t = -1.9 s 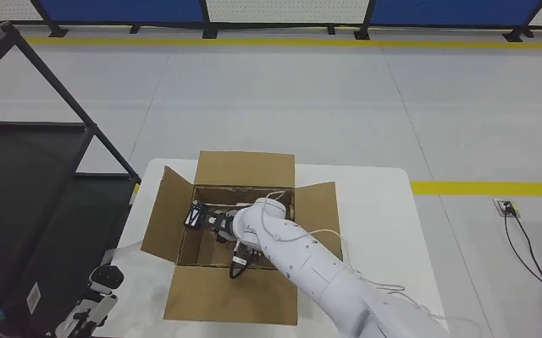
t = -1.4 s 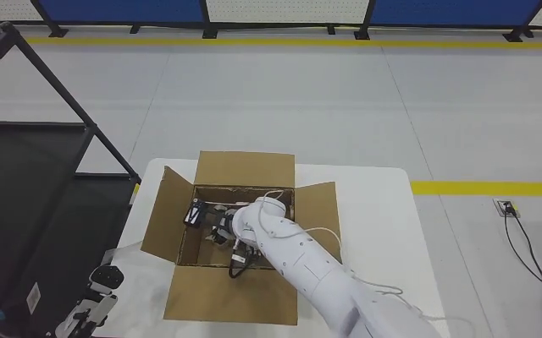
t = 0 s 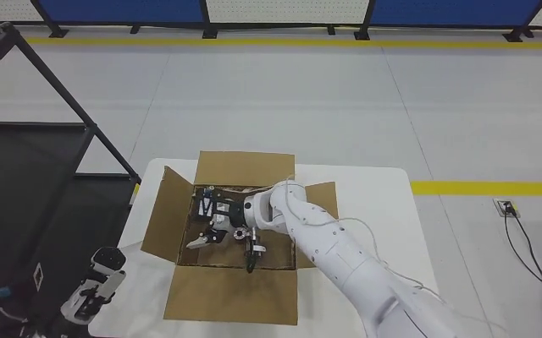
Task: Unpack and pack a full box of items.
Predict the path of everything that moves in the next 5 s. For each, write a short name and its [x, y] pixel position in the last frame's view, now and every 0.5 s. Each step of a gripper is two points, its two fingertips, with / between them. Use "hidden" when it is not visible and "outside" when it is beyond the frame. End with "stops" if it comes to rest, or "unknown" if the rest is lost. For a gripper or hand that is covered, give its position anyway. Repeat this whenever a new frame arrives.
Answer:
robot's left gripper: [114, 249]/[121, 276] [158, 237]/[173, 262] [188, 243]/[207, 269] [204, 246]/[225, 271] [205, 244]/[226, 268] [202, 244]/[222, 267] [197, 242]/[218, 260] [197, 242]/[219, 258] [197, 243]/[219, 259] [197, 242]/[219, 259] [171, 236]/[180, 266]
robot's right gripper: [189, 251]/[197, 197] [240, 243]/[253, 181] [263, 260]/[281, 194] [328, 225]/[349, 183] [328, 225]/[335, 204] [291, 241]/[292, 209] [263, 243]/[265, 209] [251, 253]/[255, 219] [249, 258]/[256, 223] [246, 252]/[254, 217] [257, 218]/[267, 181]

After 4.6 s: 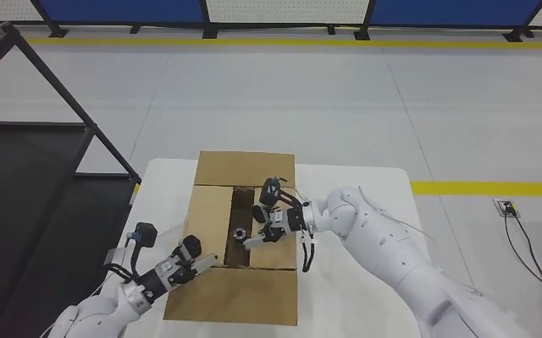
robot's left gripper: [196, 240]/[216, 259] [160, 239]/[165, 273] [131, 281]/[131, 315] [144, 287]/[148, 316] [174, 299]/[177, 332] [178, 302]/[181, 336] [183, 296]/outside [182, 284]/[181, 327] [176, 268]/[174, 309] [181, 244]/[185, 277] [186, 235]/[199, 262]
robot's right gripper: [245, 247]/[254, 211] [264, 208]/[276, 173] [289, 173]/[307, 151] [290, 166]/[310, 152] [288, 162]/[308, 166] [284, 164]/[305, 169] [284, 164]/[305, 169] [279, 169]/[298, 177] [285, 163]/[296, 167] [282, 181]/[291, 172] [277, 188]/[289, 182]

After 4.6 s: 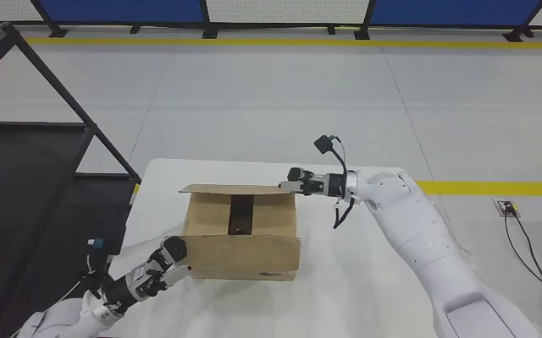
clear tape strip: [138, 247] [138, 247] [138, 247] [138, 247] [138, 247] [138, 247] [138, 247] [138, 247] [138, 247] [130, 239] [111, 220]
robot's left gripper: [181, 240]/[188, 271] [186, 235]/[199, 262] [193, 228]/[212, 246] [199, 223]/[219, 239] [200, 222]/[222, 236] [193, 216]/[214, 231] [148, 224]/[155, 226] [151, 235]/[156, 231] [159, 256]/[149, 235] [162, 242]/[147, 216] [138, 220]/[112, 204]
robot's right gripper: [280, 186]/[290, 176] [277, 188]/[289, 182] [268, 188]/[285, 197] [263, 195]/[279, 215] [261, 193]/[275, 214] [261, 204]/[277, 223] [270, 204]/[282, 223] stops

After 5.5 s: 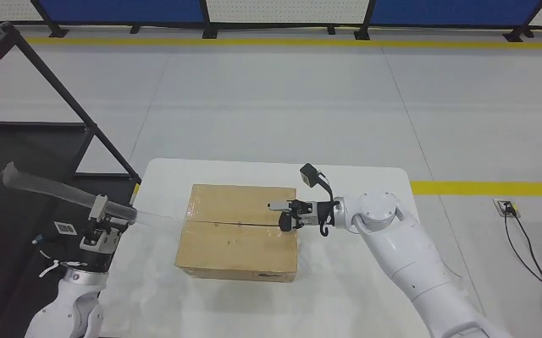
clear tape strip: [92, 200] [116, 194] [162, 190] [193, 193] [210, 196] [224, 201] [240, 208] [251, 214] [248, 216] [245, 217] [241, 218]
robot's left gripper: [128, 208]/[100, 197] [144, 201]/[131, 194] [170, 200]/[173, 194] [190, 200]/[203, 197] [206, 200]/[226, 198] [216, 198]/[241, 197] [227, 201]/[257, 203] [227, 201]/[258, 204] [219, 197]/[247, 199] [169, 199]/[177, 194] [149, 206]/[152, 199]
robot's right gripper: [270, 204]/[282, 223] [269, 204]/[282, 222] [282, 202]/[289, 220] [287, 204]/[293, 223] [290, 204]/[295, 223] [294, 202]/[297, 222] [305, 201]/[304, 220] [309, 204]/[307, 222] [318, 202]/[315, 222] [313, 203]/[315, 226] [297, 199]/[311, 208]

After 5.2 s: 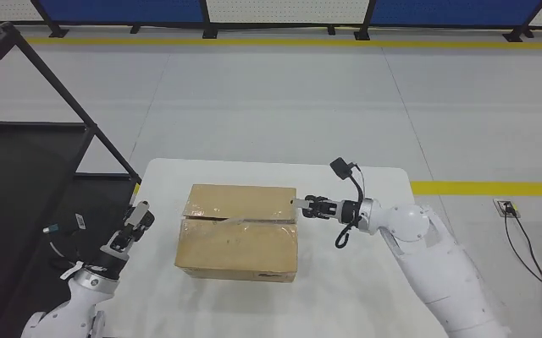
clear tape strip: [240, 219] [243, 221] [246, 222] [243, 223] [240, 224] [232, 219] [216, 226] [243, 251] [253, 240] [246, 233] [231, 209]
robot's left gripper: [144, 211]/[144, 204] [136, 211]/[132, 205] [142, 225]/[136, 221] [148, 237]/[143, 229] [164, 244]/[168, 230] [154, 241]/[152, 231] [157, 238]/[150, 234] [156, 242]/[146, 243] [173, 261]/[144, 269] [185, 262]/[153, 262] [224, 267]/[199, 263]
robot's right gripper: [291, 202]/[305, 205] [291, 199]/[291, 199] [288, 187]/[288, 187] [287, 188]/[287, 188] [285, 201]/[285, 201] [277, 211]/[277, 210] [259, 218]/[259, 217] [262, 215]/[262, 214] [249, 200]/[249, 199] [258, 188]/[258, 187] [240, 161]/[240, 160]

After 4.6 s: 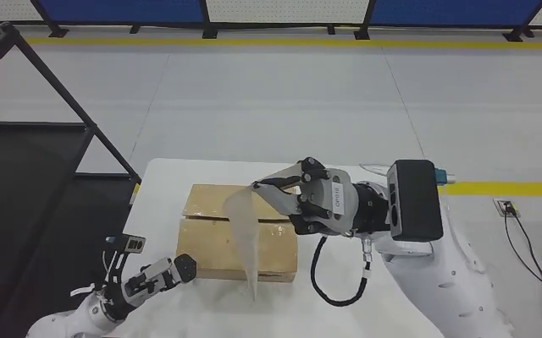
clear tape strip: [245, 232] [227, 203] [229, 205] [236, 200] [242, 195] [240, 192] [233, 194] [249, 211] [266, 221] [249, 206] [224, 205]
robot's left gripper: [194, 262]/[165, 261] [230, 268]/[208, 264] [242, 255]/[232, 252] [231, 250]/[230, 250] [237, 247]/[214, 245] [256, 253]/[238, 253] [250, 253]/[249, 253] [209, 237]/[209, 237] [196, 233]/[196, 233] [181, 213]/[181, 213] [164, 210]/[164, 210]
robot's right gripper: [255, 185]/[255, 184] [236, 157]/[236, 155] [236, 151]/[237, 150] [256, 144]/[256, 143] [251, 140]/[251, 139] [246, 134]/[246, 133] [261, 125]/[261, 123] [302, 150]/[302, 149] [296, 155]/[296, 154] [287, 153]/[287, 152] [276, 171]/[277, 170]

